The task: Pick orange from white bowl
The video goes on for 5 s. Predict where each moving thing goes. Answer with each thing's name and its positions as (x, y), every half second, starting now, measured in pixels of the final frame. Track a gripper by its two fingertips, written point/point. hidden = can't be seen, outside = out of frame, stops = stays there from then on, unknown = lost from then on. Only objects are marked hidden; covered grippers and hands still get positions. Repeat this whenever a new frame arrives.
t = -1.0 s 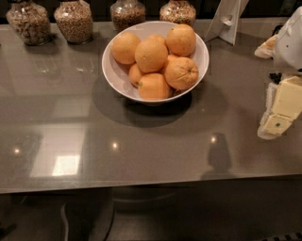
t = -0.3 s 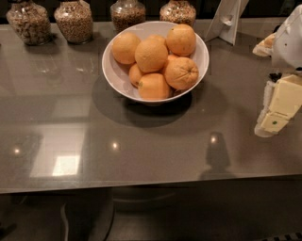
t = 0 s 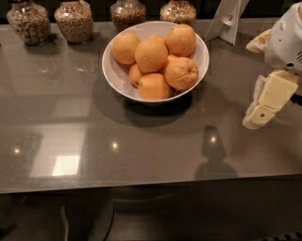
white robot gripper with cream fingers: (248, 125)/(248, 47) (219, 107)/(232, 37) (192, 88)/(218, 26) (177, 86)/(206, 27) (172, 85)/(202, 27) (169, 86)/(199, 31) (167, 88)/(195, 39) (169, 90)/(195, 46) (169, 90)/(193, 51) (168, 91)/(190, 54) (168, 91)/(188, 57)

